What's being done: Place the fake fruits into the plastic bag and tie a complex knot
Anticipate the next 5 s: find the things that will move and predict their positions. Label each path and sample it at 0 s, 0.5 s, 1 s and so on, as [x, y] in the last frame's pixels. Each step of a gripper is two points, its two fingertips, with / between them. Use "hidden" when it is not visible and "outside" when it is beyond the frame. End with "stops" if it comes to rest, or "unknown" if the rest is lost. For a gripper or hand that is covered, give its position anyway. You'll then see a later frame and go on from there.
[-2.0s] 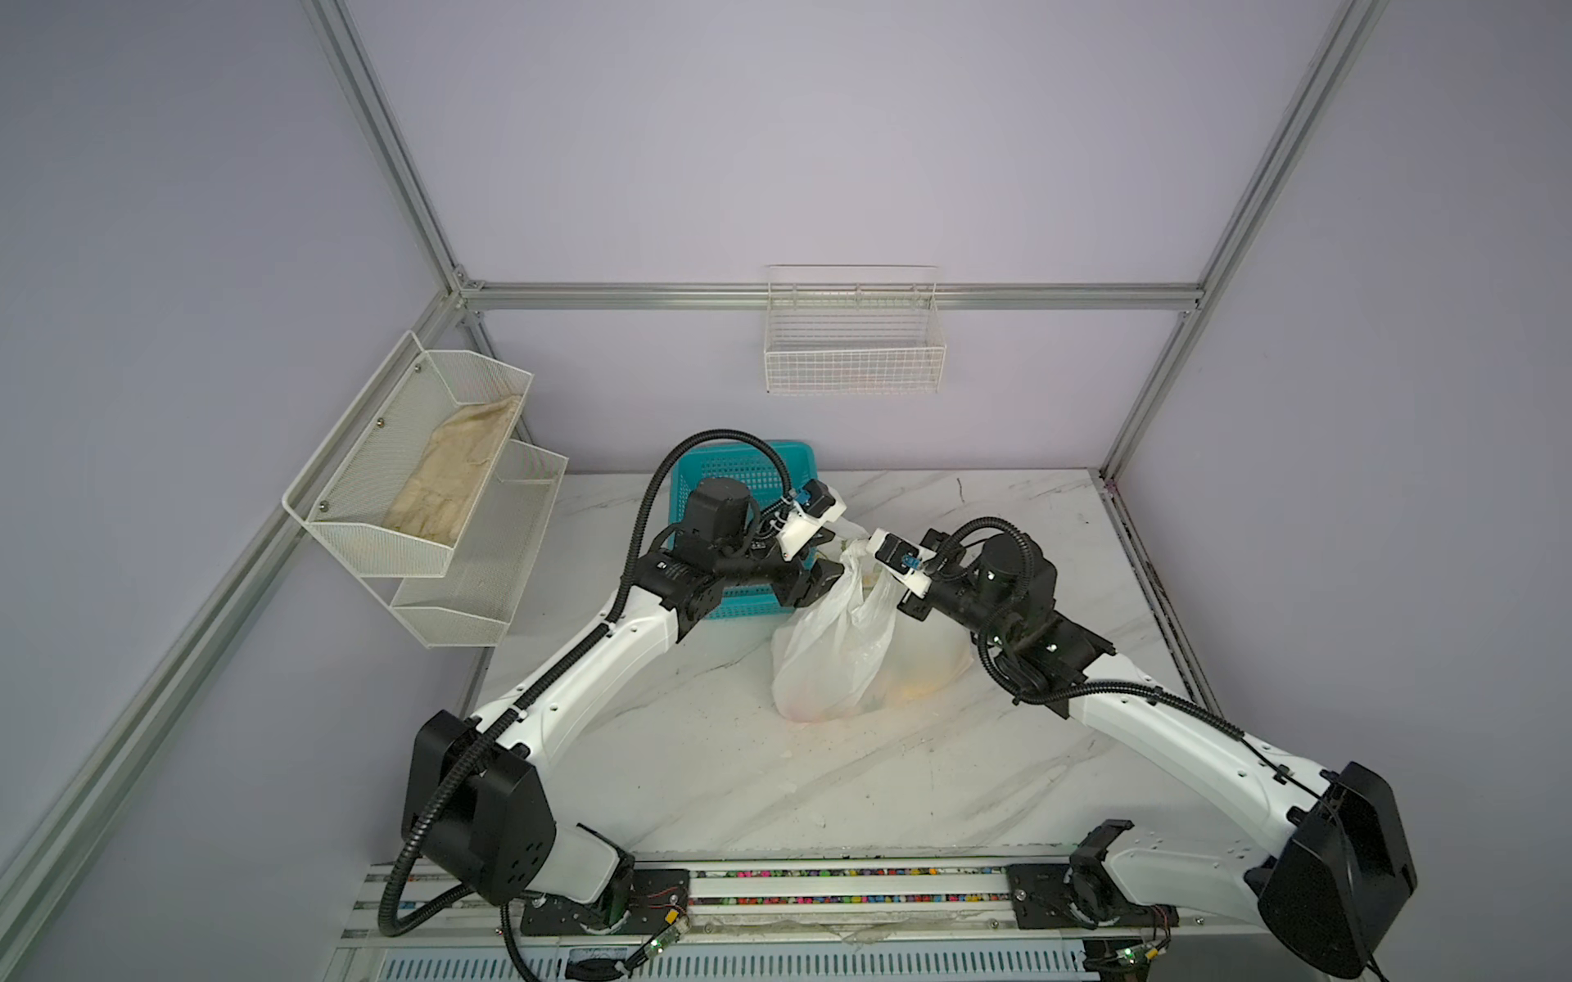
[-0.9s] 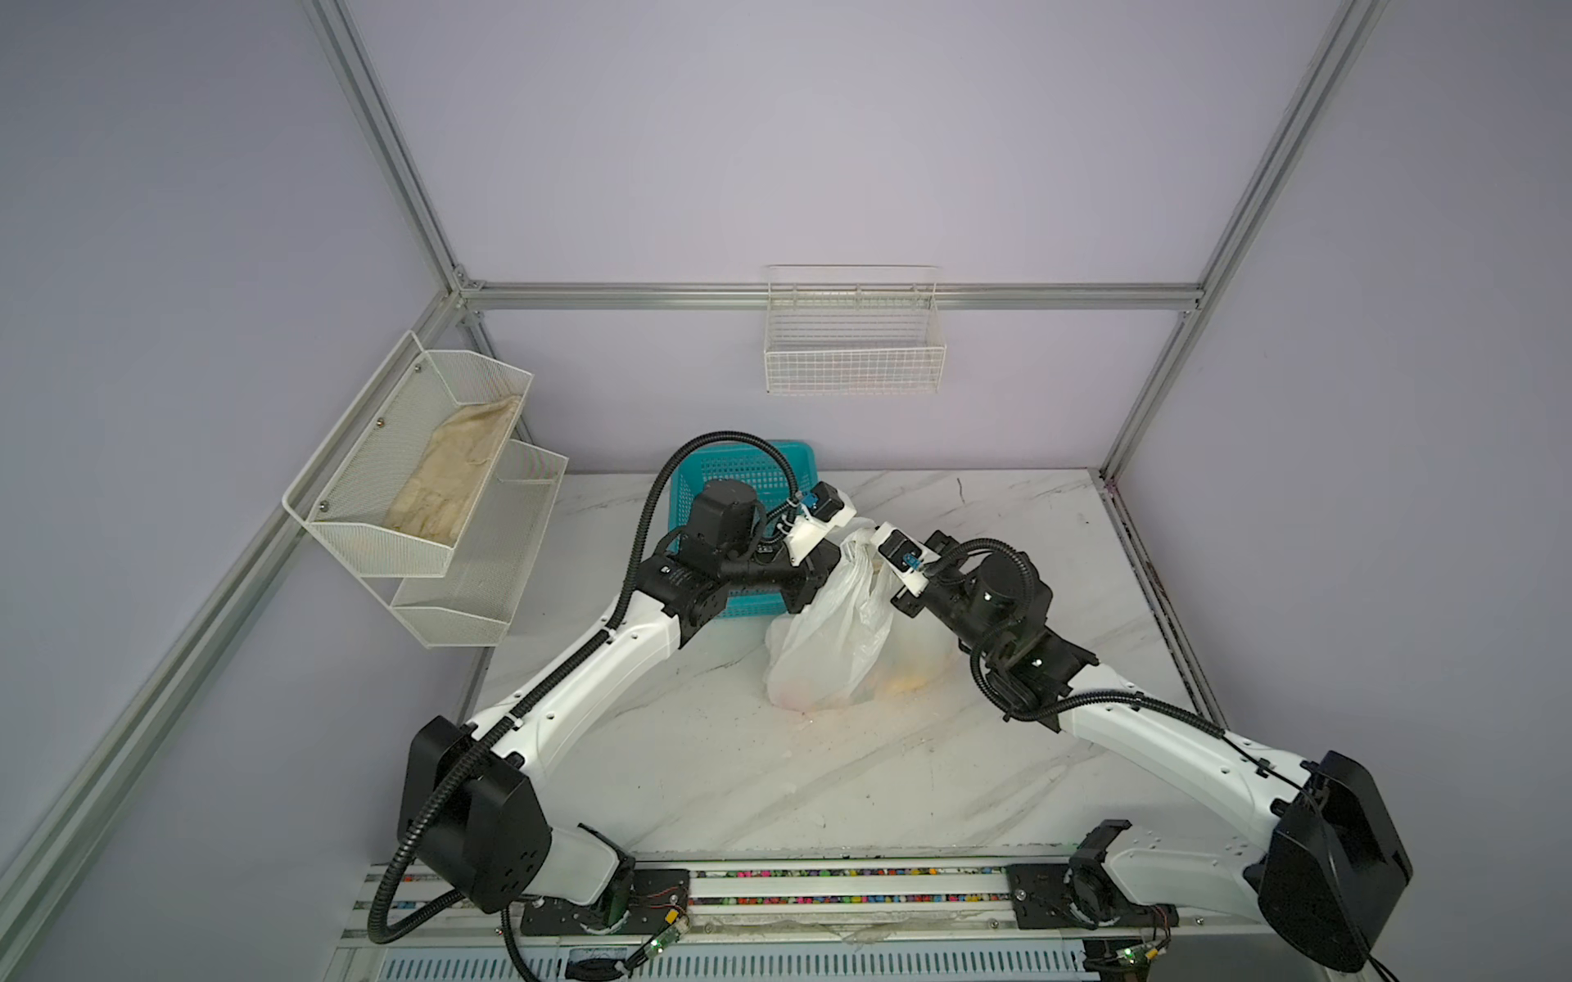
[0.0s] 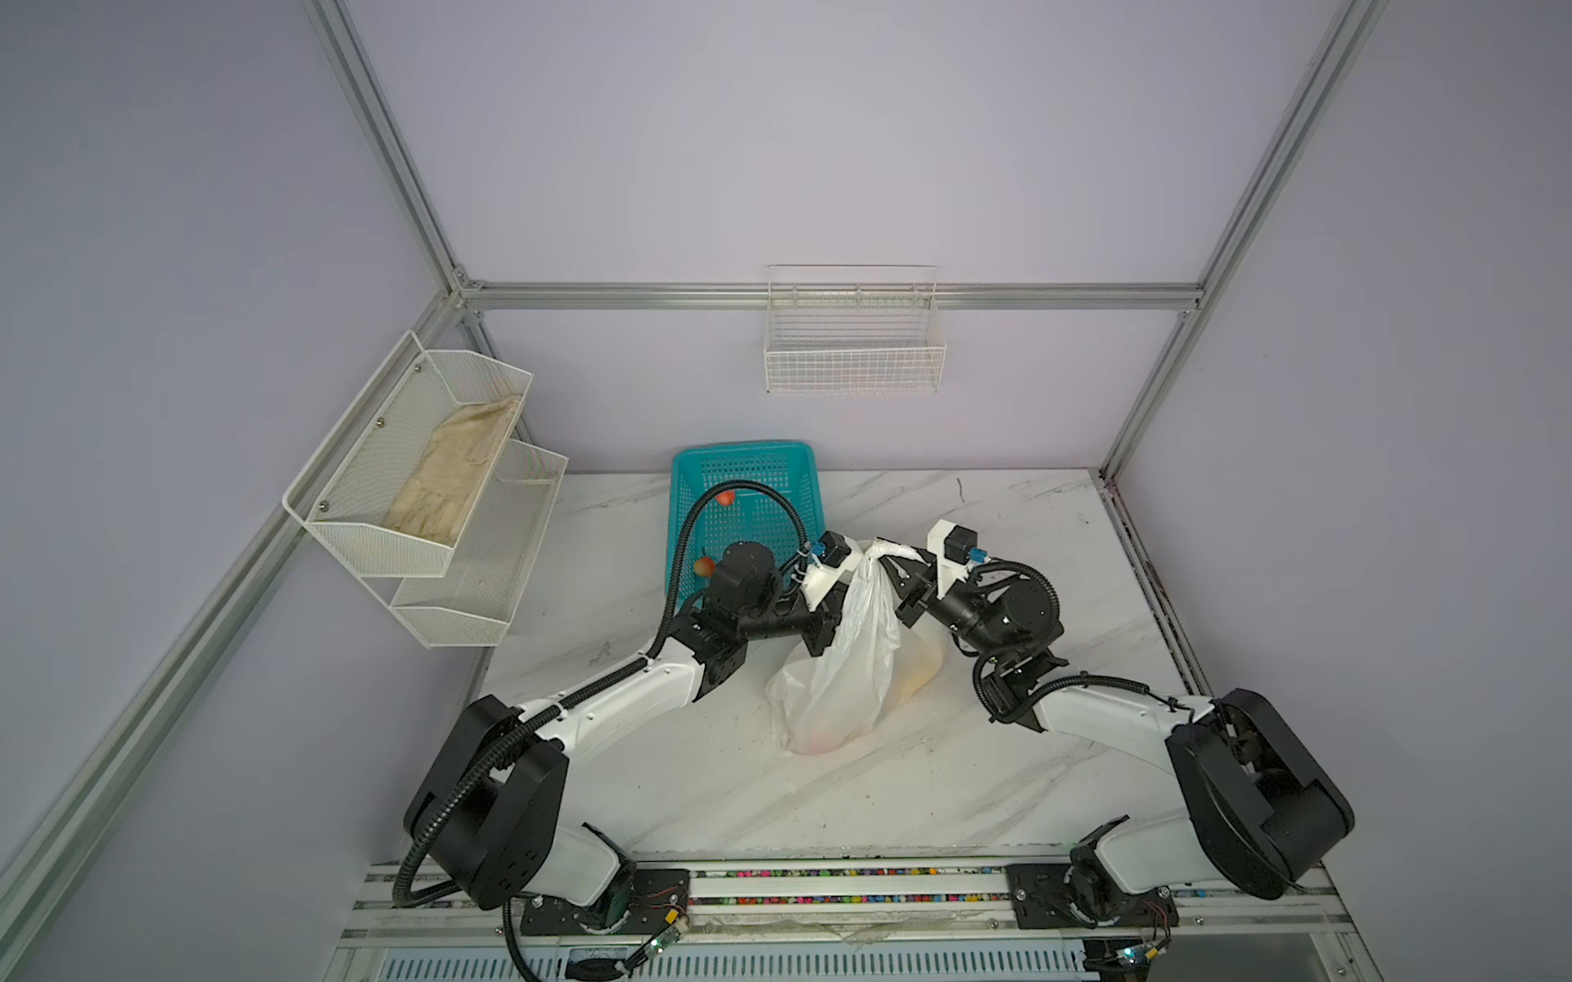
robot's left gripper: [873, 600]/[876, 605] [852, 588]/[863, 602] [807, 549]/[830, 567] [834, 572]/[845, 586] [840, 570]/[850, 586] [838, 574]/[844, 590] [845, 560]/[852, 577] [851, 556]/[857, 572] stops
robot's right gripper: [875, 543]/[875, 543] [875, 539]/[875, 539] [877, 543]/[877, 543] [875, 544]/[875, 544] [873, 548]/[874, 548] [872, 549]/[872, 548] [871, 549]/[871, 549] [870, 551]/[870, 551] [870, 551]/[870, 551] [876, 555]/[881, 543] [891, 565]/[915, 529]

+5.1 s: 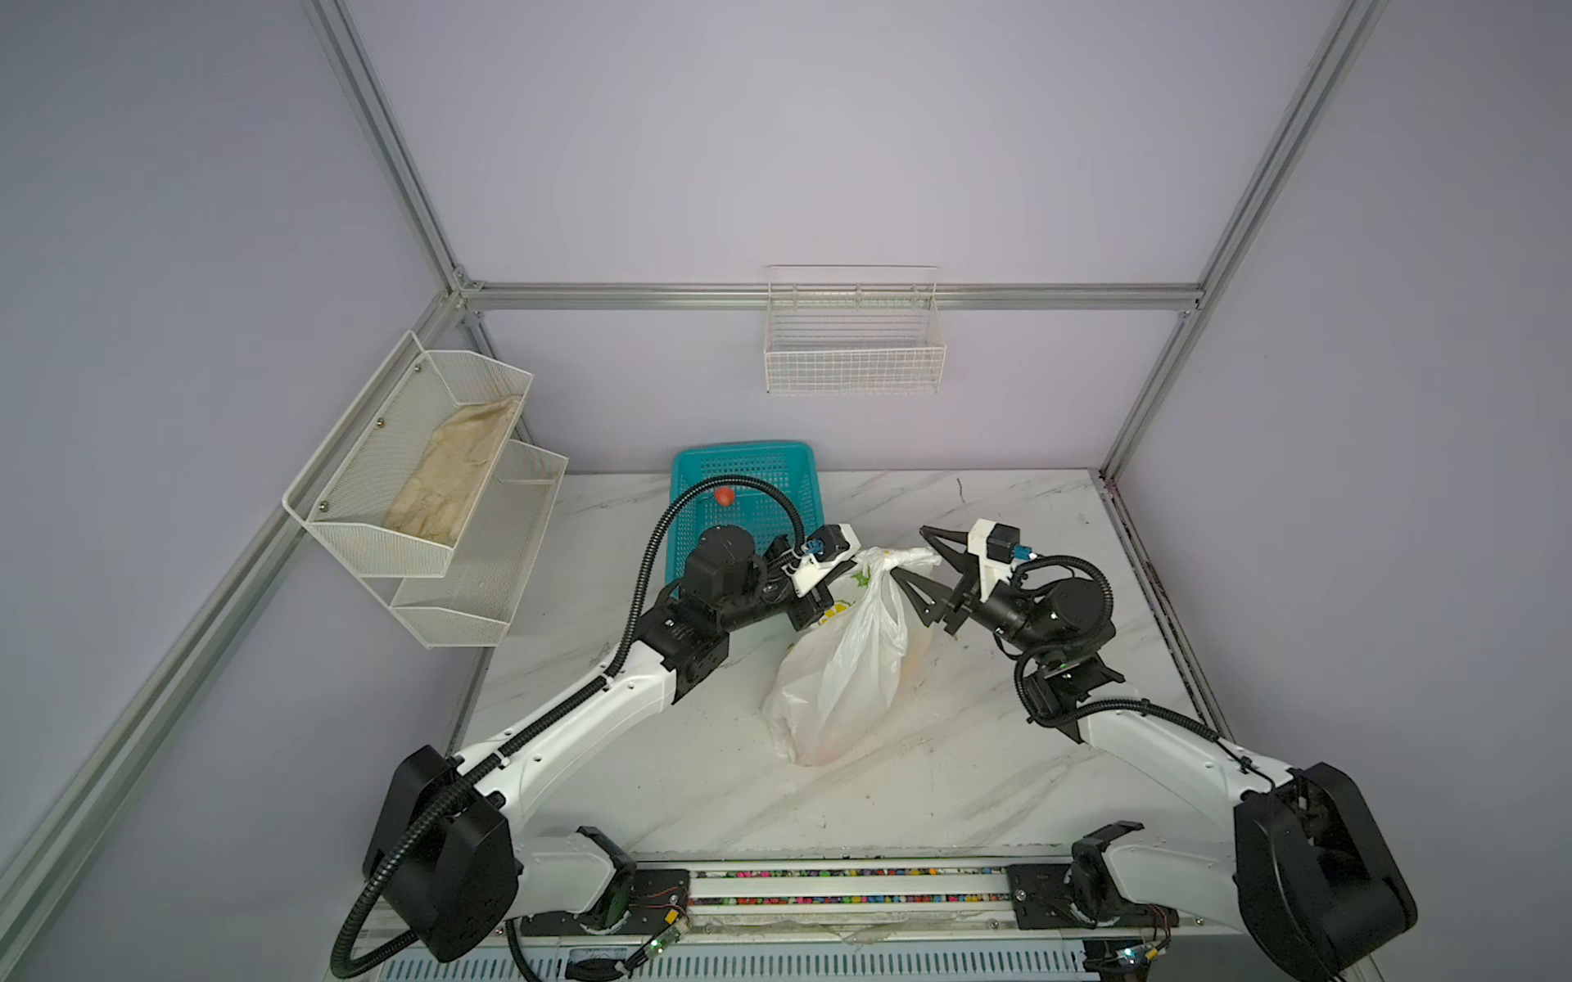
robot's left gripper: [856, 560]/[856, 562] [857, 559]/[857, 561] [858, 560]/[858, 562] [858, 561]/[859, 563] [859, 562]/[859, 563] [859, 562]/[859, 563] [859, 562]/[860, 563] [859, 563]/[860, 564] [859, 563]/[860, 564] [851, 557]/[852, 558] [826, 548]/[827, 549]
robot's right gripper: [895, 568]/[922, 530] [934, 561]/[973, 534] [923, 590]/[943, 569] [912, 584]/[926, 569] [909, 576]/[923, 562] [916, 565]/[928, 553] [920, 564]/[933, 552] [924, 555]/[933, 546] [932, 549]/[932, 549] [948, 557]/[948, 557] [950, 569]/[950, 569]

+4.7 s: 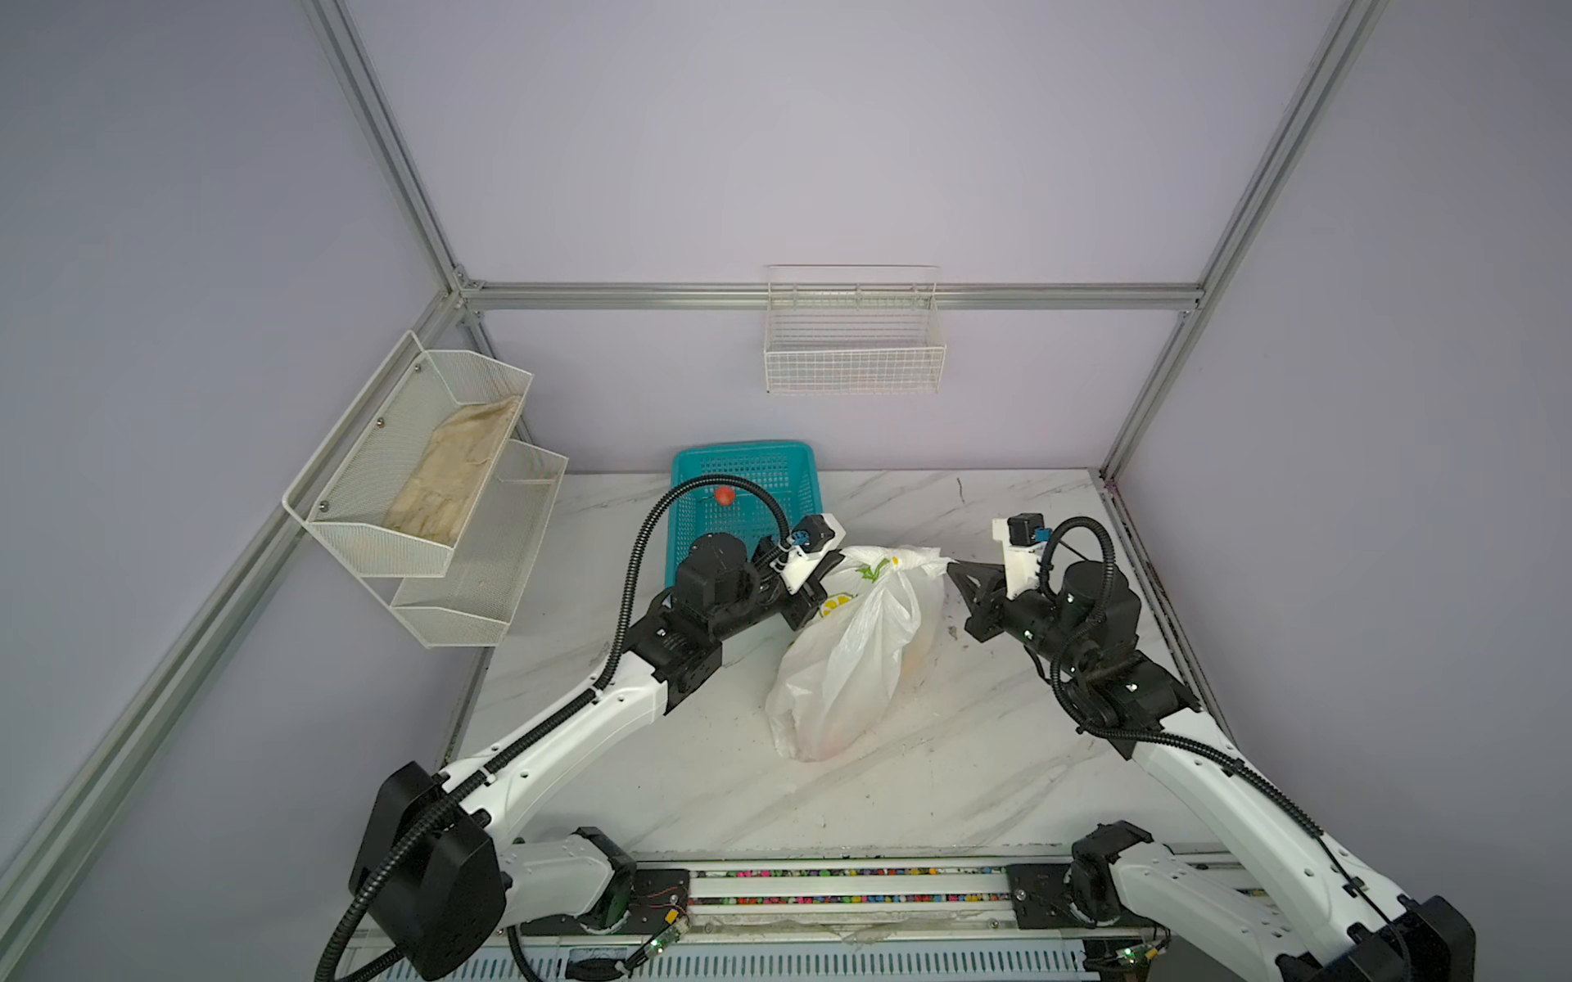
robot's left gripper: [842, 553]/[843, 554] [806, 547]/[808, 548] [799, 549]/[800, 550] [802, 549]/[803, 549] [803, 549]/[804, 550] [804, 550]/[805, 550] [804, 550]/[805, 550] [775, 545]/[777, 545] [737, 554]/[740, 554] [816, 553]/[844, 566] [849, 546]/[870, 556]
robot's right gripper: [953, 564]/[953, 564] [951, 572]/[951, 572] [929, 588]/[933, 587] [914, 592]/[927, 586] [909, 592]/[922, 585] [912, 580]/[925, 573] [910, 574]/[919, 568] [937, 574]/[937, 574] [968, 611]/[968, 611] stops

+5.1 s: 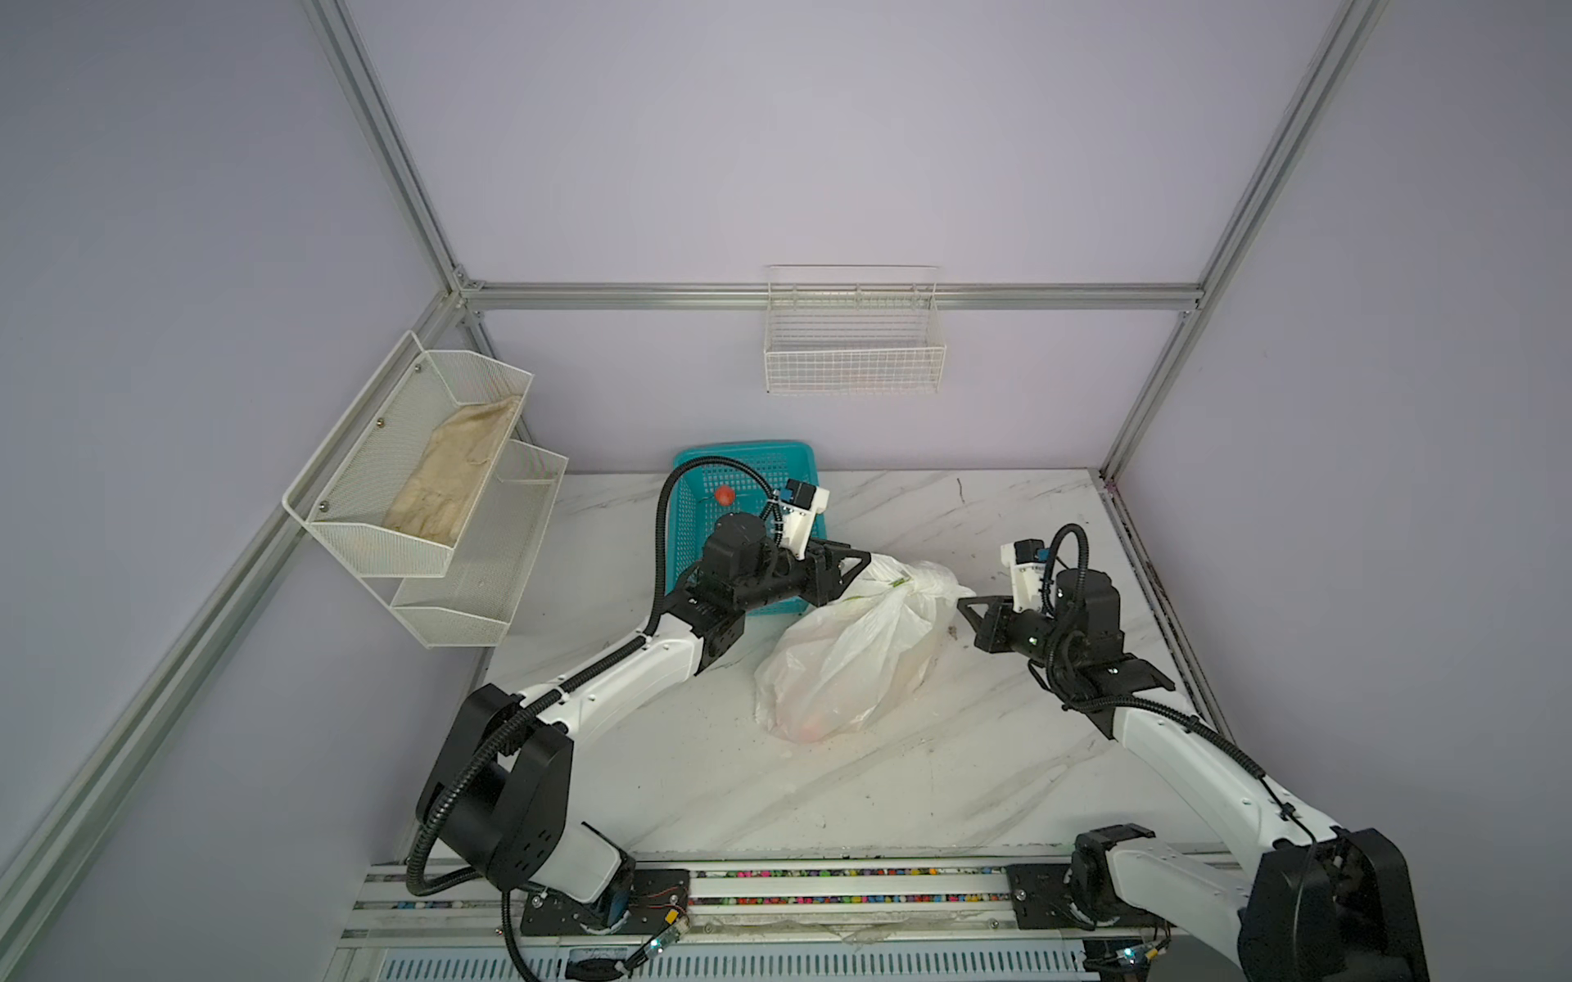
robot's left gripper: [852, 550]/[870, 558] [858, 555]/[859, 555] [819, 529]/[820, 529] [811, 527]/[841, 539] [833, 537]/[868, 546] [852, 530]/[868, 534] [857, 528]/[863, 530] [831, 516]/[832, 516] [795, 533]/[796, 533] [784, 552]/[786, 552] [775, 574]/[777, 575]
robot's right gripper: [961, 602]/[961, 602] [962, 601]/[962, 601] [969, 606]/[969, 606] [964, 602]/[964, 602] [962, 599]/[962, 599] [960, 600]/[960, 600] [960, 603]/[960, 603] [967, 617]/[967, 617] [972, 622]/[972, 622] [987, 623]/[987, 623] [988, 631]/[988, 631]

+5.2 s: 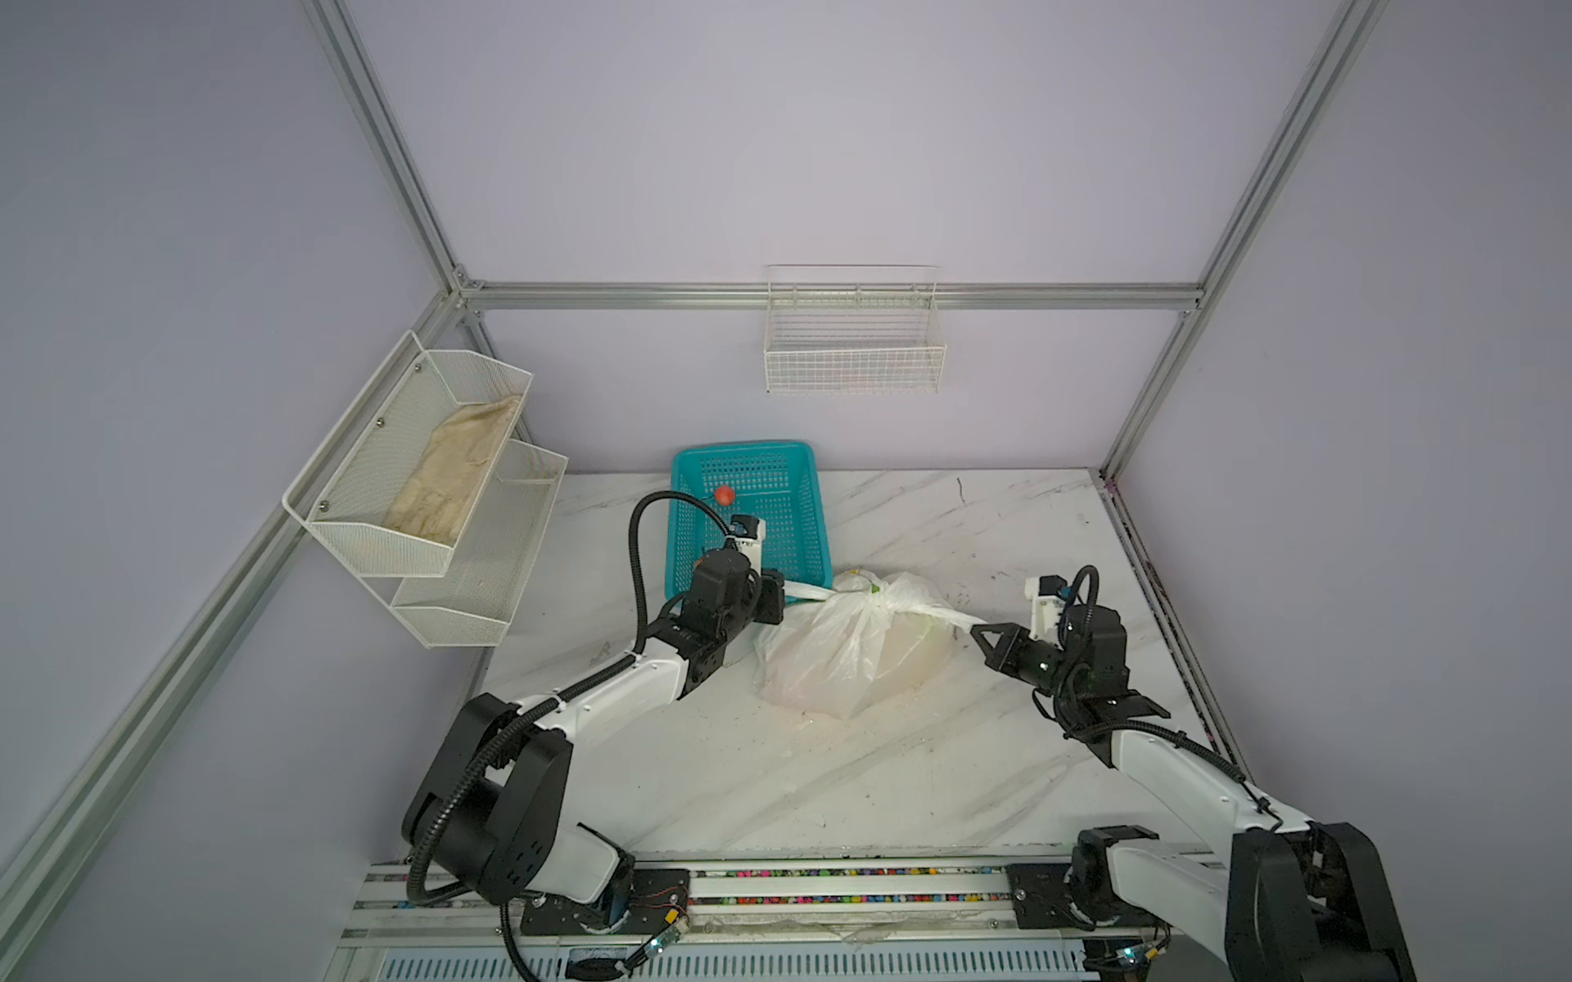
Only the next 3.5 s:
robot's left gripper: [773, 572]/[774, 572] [739, 558]/[781, 567] [593, 605]/[662, 595] [581, 632]/[645, 623] [597, 634]/[656, 628] [597, 621]/[657, 615] stops
robot's right gripper: [979, 629]/[979, 629] [986, 575]/[1020, 579] [1002, 537]/[1056, 551] [998, 572]/[1055, 580] stops

